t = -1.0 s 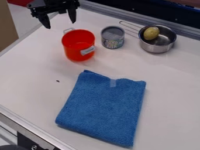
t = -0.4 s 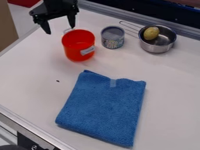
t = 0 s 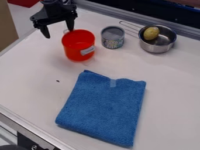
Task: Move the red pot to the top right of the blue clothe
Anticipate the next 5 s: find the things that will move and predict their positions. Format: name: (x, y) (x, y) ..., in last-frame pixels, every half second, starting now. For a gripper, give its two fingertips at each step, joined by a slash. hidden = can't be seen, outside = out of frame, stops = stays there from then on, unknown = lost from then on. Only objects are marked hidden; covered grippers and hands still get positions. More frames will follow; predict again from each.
red pot with grey handles: (78, 45) (78, 45) (79, 45) (80, 42) (81, 37) (112, 30) (140, 36) (155, 56) (155, 62) (154, 65) (154, 67)
black robot gripper: (48, 38)/(71, 31) (51, 49)/(71, 44) (57, 51)/(69, 48) (62, 47)/(68, 45) (63, 42)/(68, 39) (91, 35)/(97, 33) (118, 41)/(124, 38) (134, 60)/(140, 58) (135, 66)/(140, 64) (134, 67)/(146, 63) (120, 59)/(139, 54)

